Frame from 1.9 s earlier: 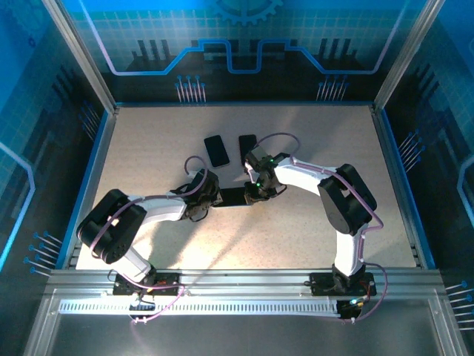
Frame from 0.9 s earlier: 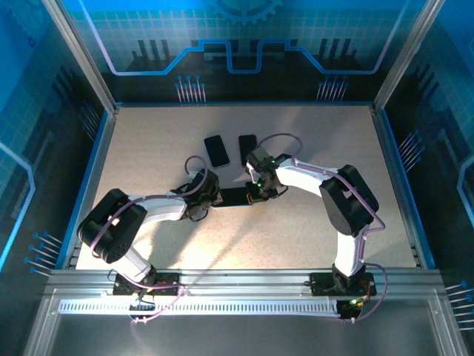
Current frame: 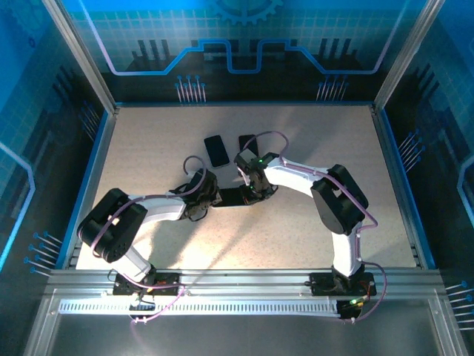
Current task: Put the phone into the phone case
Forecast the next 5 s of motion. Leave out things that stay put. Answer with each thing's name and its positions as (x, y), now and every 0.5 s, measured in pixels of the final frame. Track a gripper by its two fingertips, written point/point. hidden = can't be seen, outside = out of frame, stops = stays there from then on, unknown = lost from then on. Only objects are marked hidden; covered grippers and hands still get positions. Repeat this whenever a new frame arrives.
robot's right gripper: (253, 205)/(253, 205) (253, 201)/(254, 201) (252, 198)/(252, 198) (252, 203)/(253, 203) (252, 206)/(253, 205) (252, 206)/(253, 206) (254, 201)/(255, 201) (254, 181)/(257, 181) (252, 189)/(256, 189) stops

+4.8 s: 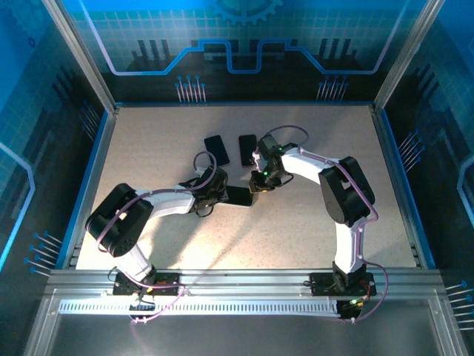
black phone with light blue edge: (233, 195) (233, 195) (233, 195) (233, 195) (233, 195) (237, 195) (247, 194) (257, 193) (264, 192) (266, 192) (269, 183)
clear phone case: (234, 194) (234, 194) (233, 194) (233, 194) (233, 194) (237, 194) (247, 193) (258, 193) (265, 192) (267, 191) (270, 183)
robot's left gripper: (219, 193)/(221, 192) (219, 193)/(221, 193) (219, 193)/(221, 193) (219, 193)/(221, 193) (220, 193)/(222, 192) (229, 186)/(231, 185) (267, 186)/(270, 186) (268, 186)/(270, 186) (246, 197)/(249, 197) (250, 196)/(252, 196) (261, 185)/(263, 185)
robot's right gripper: (253, 192)/(258, 191) (251, 193)/(255, 193) (253, 196)/(255, 195) (253, 197)/(255, 196) (254, 197)/(256, 196) (255, 196)/(257, 196) (277, 204)/(281, 205) (280, 207)/(287, 210) (277, 209)/(280, 210) stops

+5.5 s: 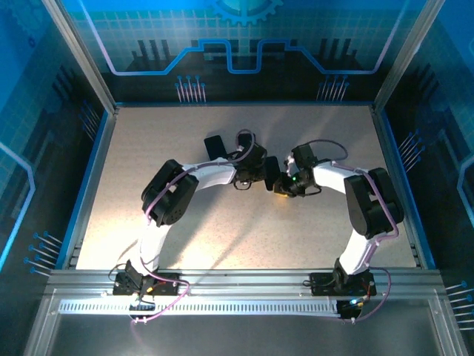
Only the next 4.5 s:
black phone with light blue edge: (273, 173) (278, 165) (273, 155) (271, 148) stops
clear phone case: (273, 173) (278, 165) (273, 155) (272, 147) stops
robot's left gripper: (258, 176)/(261, 175) (264, 167)/(267, 167) (259, 162)/(262, 161) (246, 158)/(254, 155) (180, 164)/(205, 158) (144, 172)/(170, 167) (149, 167)/(174, 165) (155, 166)/(178, 166) stops
robot's right gripper: (275, 192)/(278, 193) (273, 175)/(277, 176) (269, 165)/(272, 166) (262, 153)/(272, 156) (288, 144)/(311, 143) (305, 151)/(330, 148) (307, 155)/(332, 150) (306, 159)/(331, 155) (305, 170)/(329, 166) (306, 165)/(331, 162)

